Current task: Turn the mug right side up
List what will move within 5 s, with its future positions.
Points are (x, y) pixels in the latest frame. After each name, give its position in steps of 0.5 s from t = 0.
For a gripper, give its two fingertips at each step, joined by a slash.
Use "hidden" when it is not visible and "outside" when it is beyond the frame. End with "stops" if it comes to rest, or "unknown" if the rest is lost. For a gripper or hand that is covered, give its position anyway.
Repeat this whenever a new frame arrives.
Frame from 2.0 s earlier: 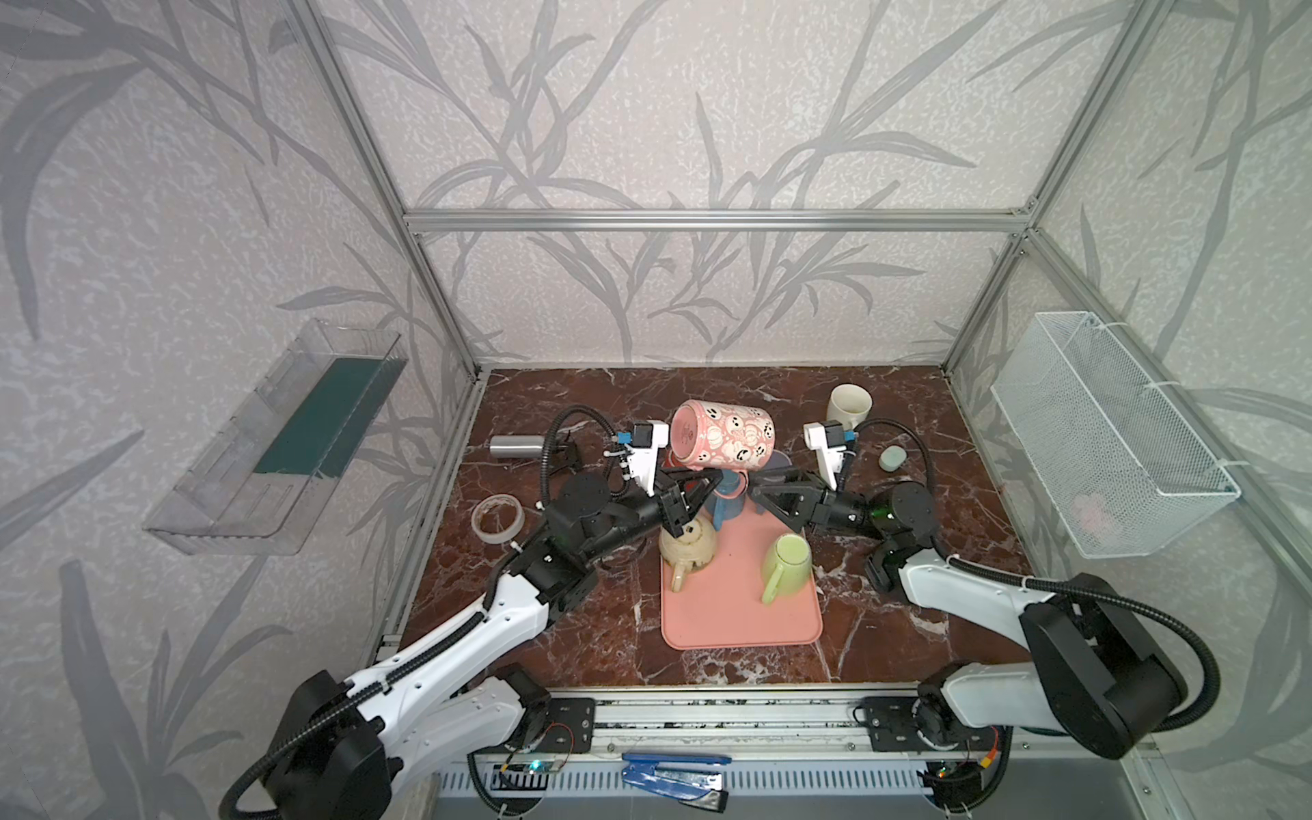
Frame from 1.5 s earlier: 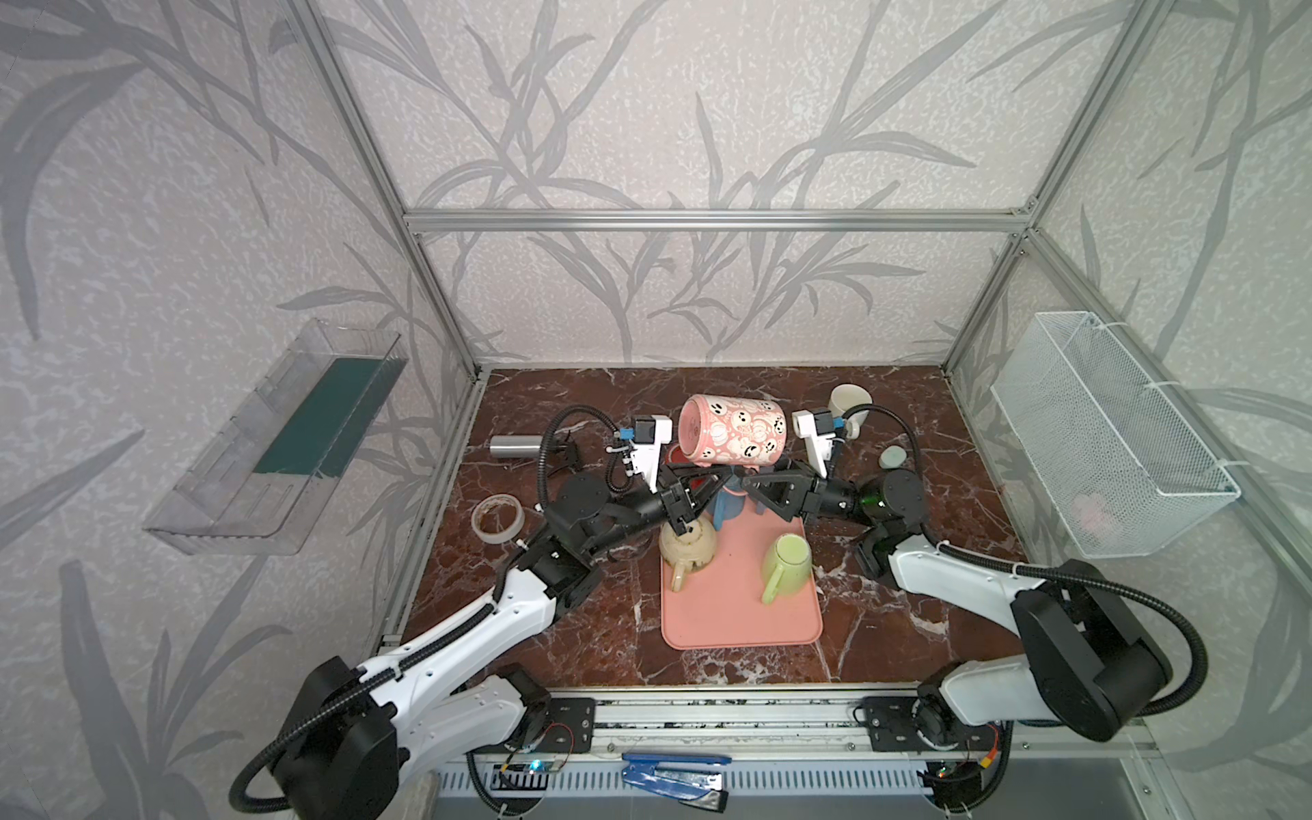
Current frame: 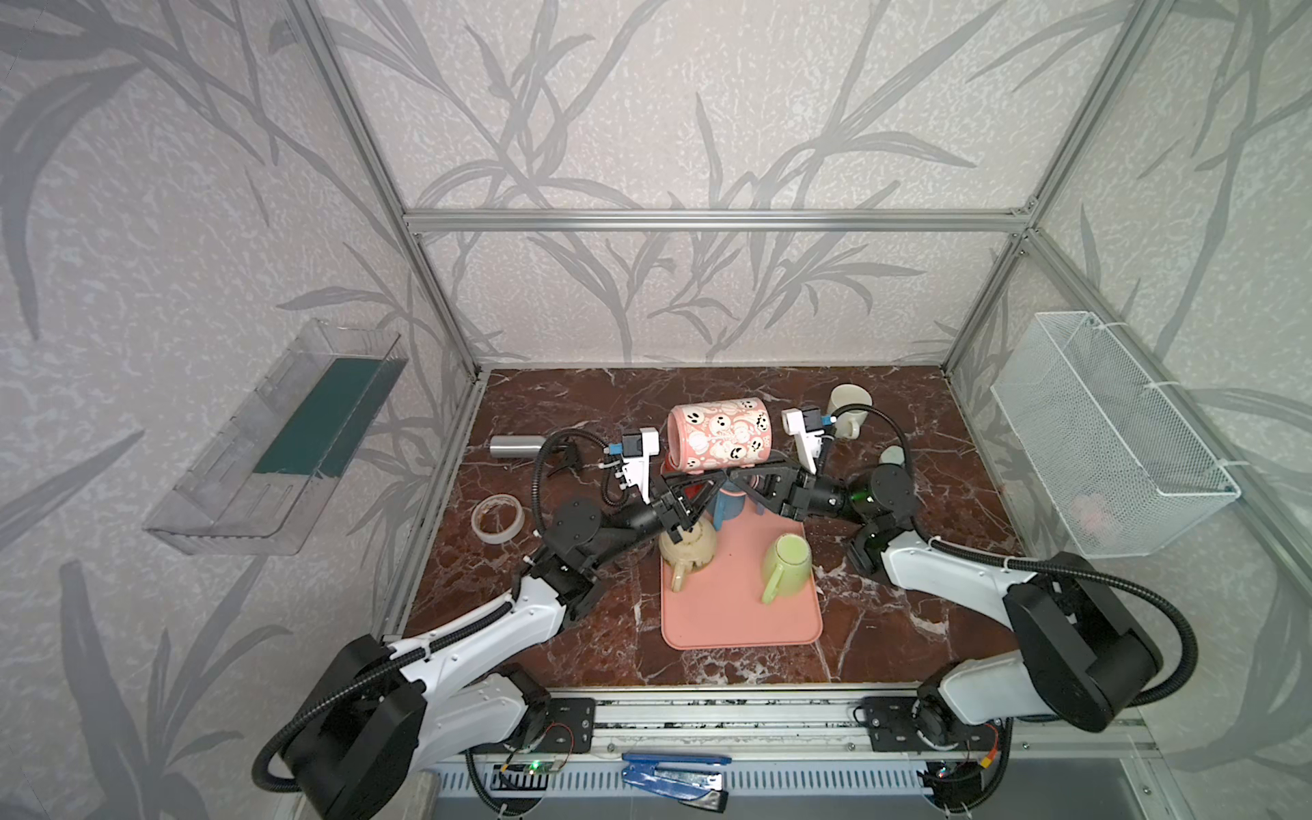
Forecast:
pink patterned mug: (720, 439) (720, 445) (733, 441) (752, 436) (773, 428) (791, 410) (785, 400) (787, 394) (795, 404) stops
robot's left gripper: (721, 473)/(723, 476) (709, 482)/(722, 491) (682, 477)/(713, 496) (661, 480)/(700, 495) (620, 480)/(673, 487) (591, 495)/(650, 507) (583, 505)/(641, 521) stops
robot's right gripper: (732, 471)/(730, 468) (738, 473)/(737, 471) (751, 470)/(750, 469) (768, 467)/(770, 465) (784, 458)/(791, 457) (797, 435)/(806, 435) (793, 420)/(803, 420) (794, 412)/(804, 411) (800, 421)/(810, 420) stops

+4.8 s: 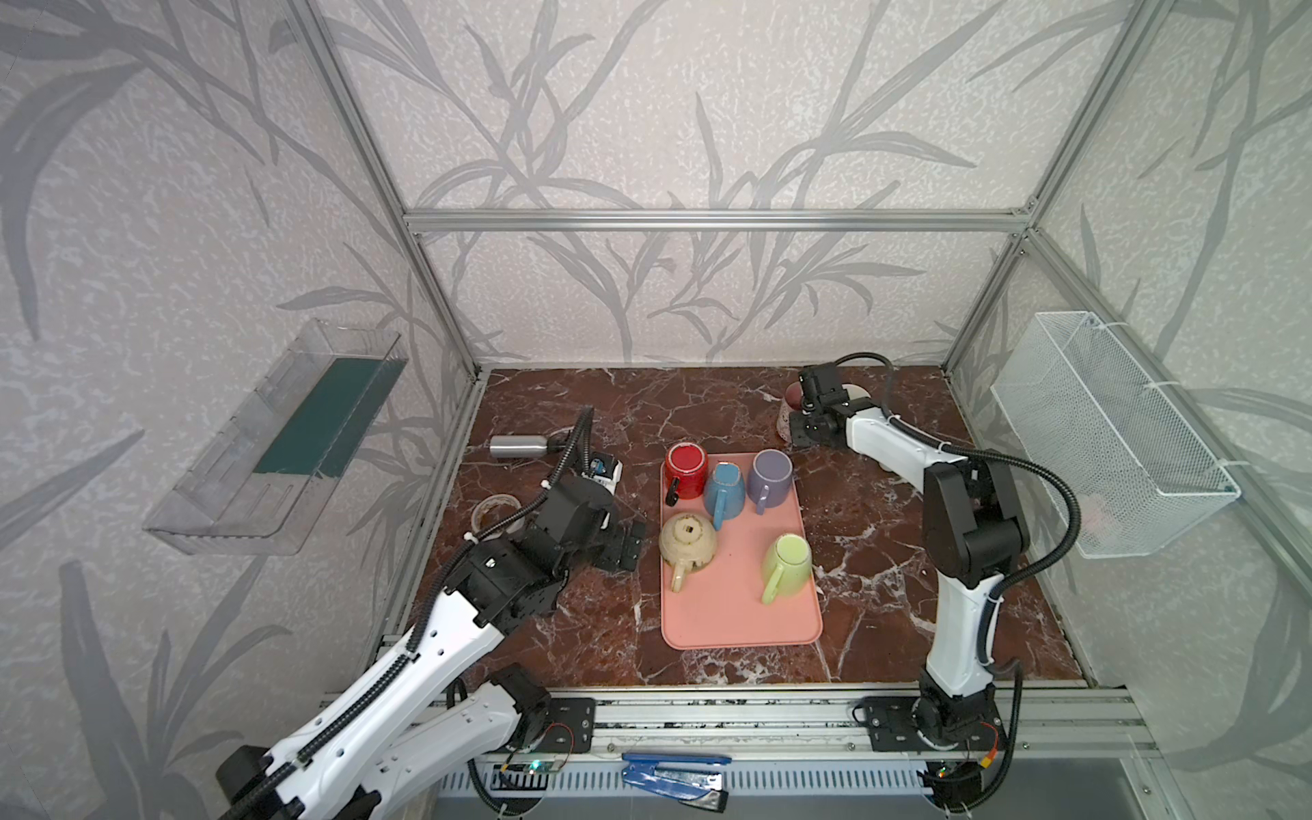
robot's left gripper: (585, 510)/(643, 527) (587, 510)/(644, 528) (589, 513)/(645, 531) (620, 502)/(666, 519) (667, 501)/(698, 514) (701, 501)/(728, 512) (717, 499)/(740, 507) (710, 502)/(732, 510) (716, 504)/(732, 509) stops
robot's right gripper: (805, 427)/(814, 426) (802, 422)/(817, 421) (810, 401)/(836, 399) (806, 442)/(835, 439) (795, 509)/(824, 506) (803, 510)/(831, 512) (814, 513)/(842, 520) stops

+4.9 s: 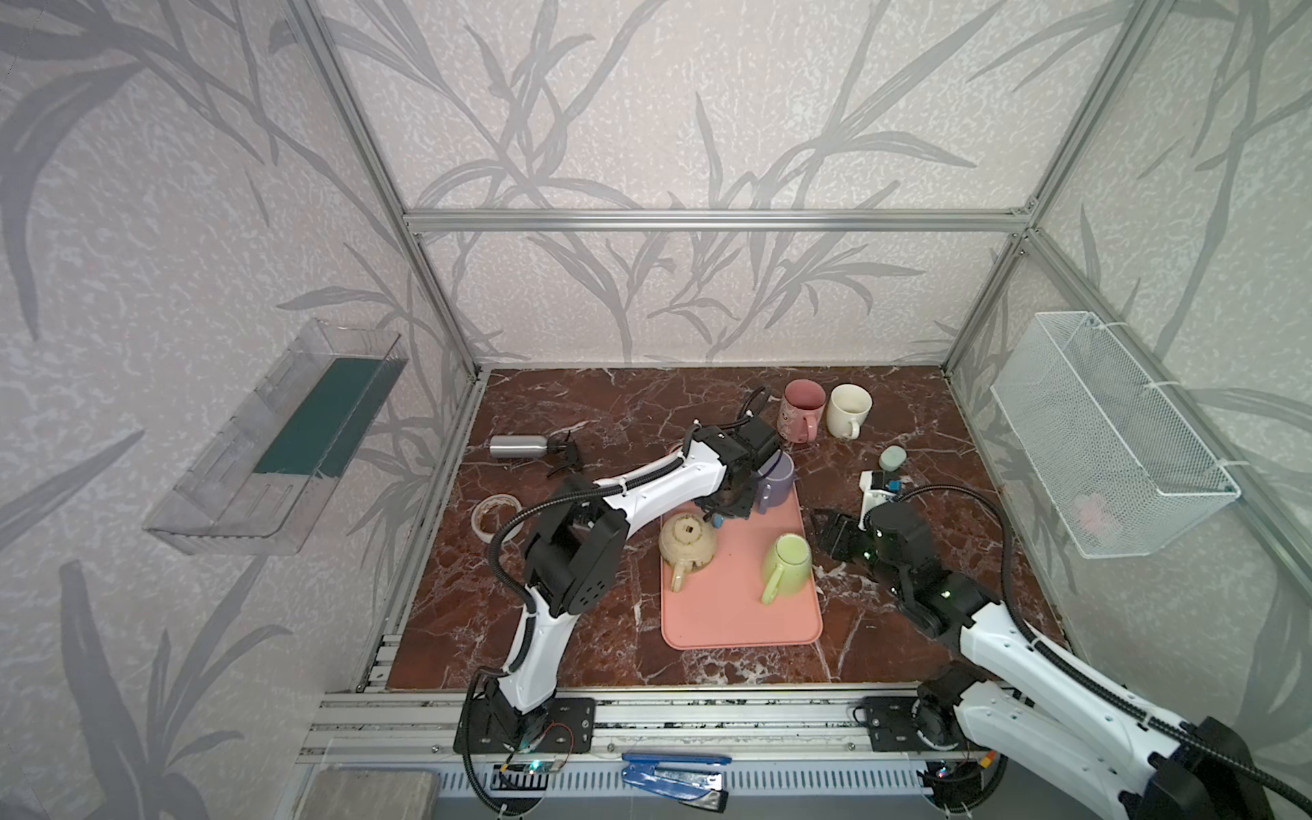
blue flowered mug: (724, 492) (726, 477) (729, 463) (725, 451) (720, 443) (713, 423) (711, 400) (718, 390) stops
robot's left gripper: (722, 504)/(727, 506) (720, 502)/(725, 504) (719, 480)/(725, 482) (708, 469)/(715, 471) (705, 469)/(711, 471) (700, 453)/(705, 455) (703, 426)/(707, 428) (712, 420)/(715, 421) stops
robot's right gripper: (813, 512)/(840, 519) (809, 511)/(836, 517) (802, 512)/(828, 515) (782, 515)/(802, 510) (766, 508)/(778, 494) (758, 458)/(756, 446) (751, 440)/(744, 428) (735, 428)/(730, 421) stops

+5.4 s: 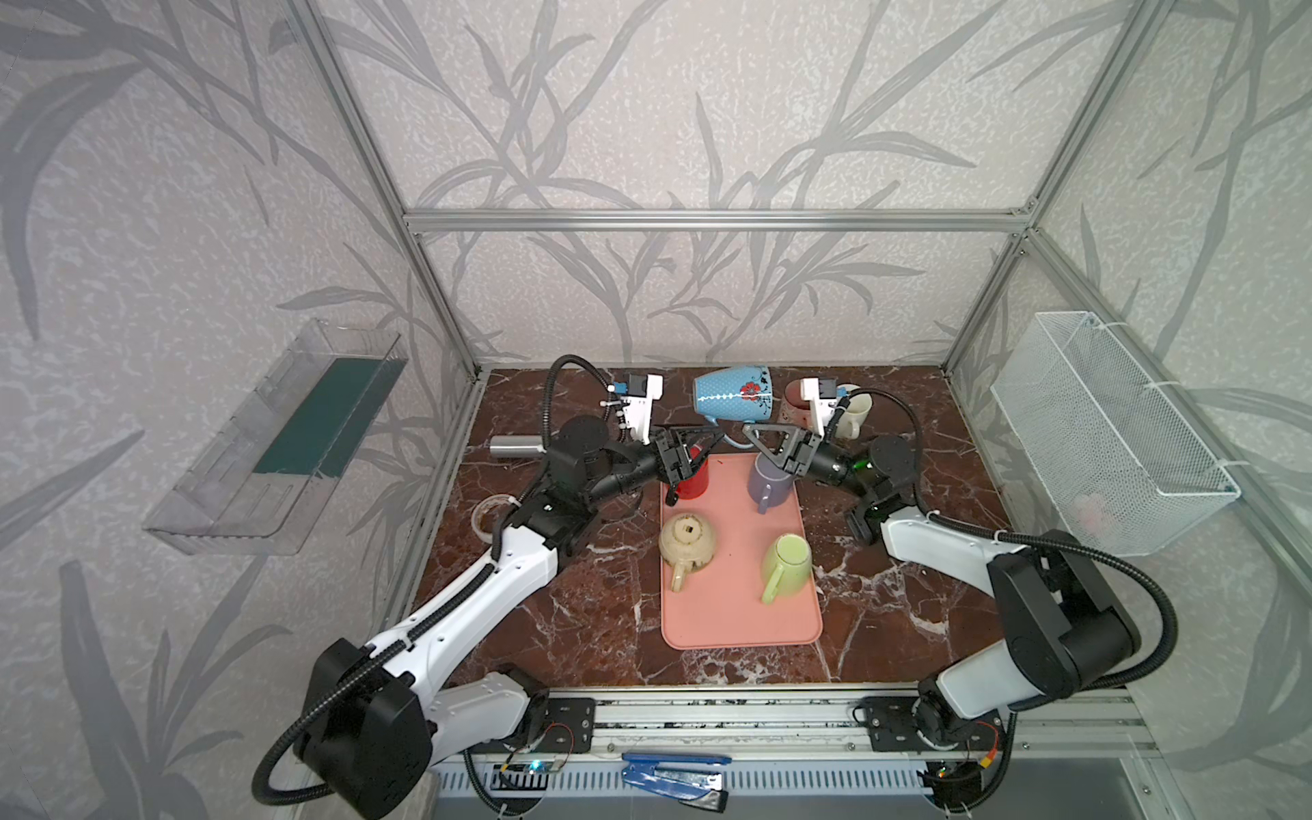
blue flowered mug: (732, 398) (735, 400) (738, 394) (743, 400) (749, 405) (755, 409) stops
robot's left gripper: (703, 428)/(721, 431) (666, 446)/(706, 448) (609, 474)/(663, 476) (584, 494)/(641, 501) (575, 499)/(633, 506) (573, 499)/(630, 507) (573, 499)/(630, 507) (573, 499)/(630, 507) (573, 500)/(631, 508) (584, 507)/(637, 519) (612, 491)/(649, 500)
robot's right gripper: (745, 425)/(744, 425) (746, 426)/(748, 428) (745, 414)/(749, 416) (747, 413)/(754, 414) (746, 420)/(753, 419) (755, 420)/(763, 419) (761, 424)/(769, 423) (762, 426)/(770, 425) (757, 424)/(773, 422) (754, 420)/(783, 416) (769, 454)/(803, 446)

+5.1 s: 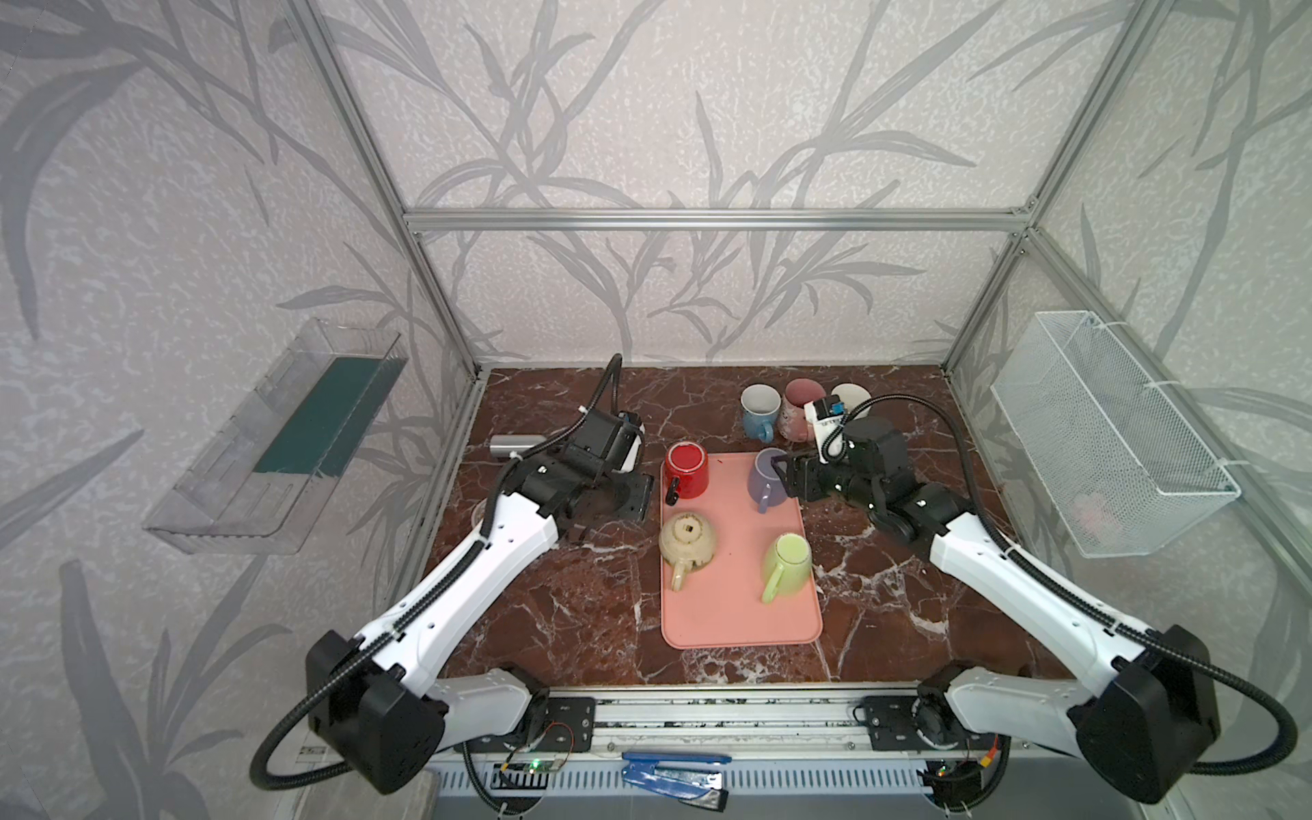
red mug: (687, 471) (687, 471) (687, 471) (687, 471) (687, 471) (689, 470) (692, 468) (695, 463) (697, 460) (706, 442) (714, 427)
robot's left gripper: (617, 489)/(651, 497) (652, 490)/(671, 496) (659, 485)/(686, 492) (667, 480)/(687, 486) (672, 484)/(686, 488) (676, 487)/(683, 489) (679, 486)/(683, 487) (679, 480)/(683, 481) (680, 480)/(684, 481) (690, 468)/(694, 469) (701, 455)/(705, 456)
robot's right gripper: (772, 462)/(805, 454) (776, 505)/(804, 499) (774, 511)/(800, 507) (773, 507)/(797, 503) (773, 508)/(797, 504) (773, 508)/(797, 504) (773, 508)/(798, 503) (773, 508)/(798, 503) (772, 508)/(797, 504) (763, 513)/(783, 504) (753, 508)/(765, 494)

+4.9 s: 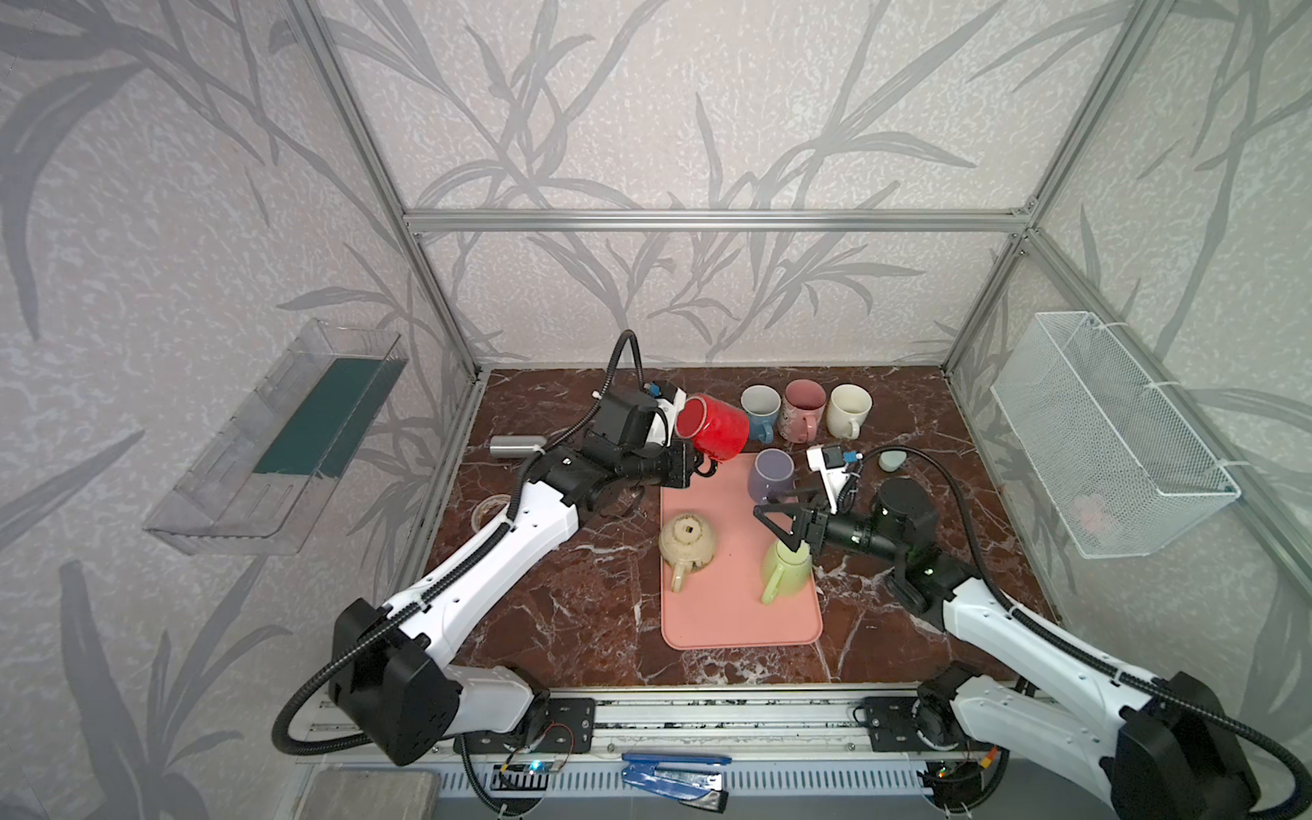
red mug: (711, 428) (726, 420) (734, 406) (735, 402) (737, 398) (738, 396) (741, 396) (744, 406) (724, 406) (711, 405) (711, 407)
robot's left gripper: (699, 457)/(703, 458) (715, 451)/(719, 451) (726, 439)/(728, 439) (729, 436)/(732, 436) (732, 436)/(734, 435) (732, 433)/(734, 433) (721, 438)/(734, 437) (668, 455)/(709, 459) (604, 480)/(659, 491) (591, 506)/(646, 520) (584, 505)/(640, 519)
robot's right gripper: (754, 511)/(767, 498) (750, 493)/(754, 477) (749, 463)/(749, 451) (744, 445)/(740, 436) (739, 436)/(736, 431) (737, 433)/(736, 431) (741, 431)/(740, 429) (746, 442)/(750, 441) (728, 438)/(735, 437) (718, 433)/(725, 431) (714, 432)/(721, 429)

